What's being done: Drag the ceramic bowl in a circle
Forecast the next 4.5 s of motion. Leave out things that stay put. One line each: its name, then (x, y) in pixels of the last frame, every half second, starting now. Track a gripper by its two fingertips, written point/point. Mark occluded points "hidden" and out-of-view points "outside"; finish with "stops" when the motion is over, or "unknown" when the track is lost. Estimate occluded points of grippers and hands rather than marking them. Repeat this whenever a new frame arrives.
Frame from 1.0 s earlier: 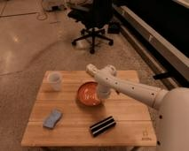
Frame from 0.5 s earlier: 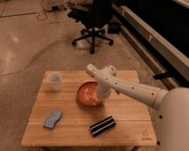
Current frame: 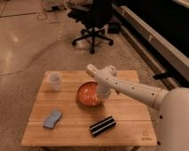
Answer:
orange ceramic bowl: (90, 94) (91, 95) (96, 95) (94, 98) (93, 101) (86, 100) (84, 97) (84, 93) (83, 92) (86, 91)
robot's right gripper: (99, 102)/(98, 101) (102, 102)/(101, 101) (106, 101)/(105, 100) (108, 106)/(107, 105) (107, 107)/(100, 104) (98, 105)/(91, 102) (98, 102)/(91, 99) (96, 98)/(90, 95) (97, 95)/(90, 92) (98, 97)/(91, 95)

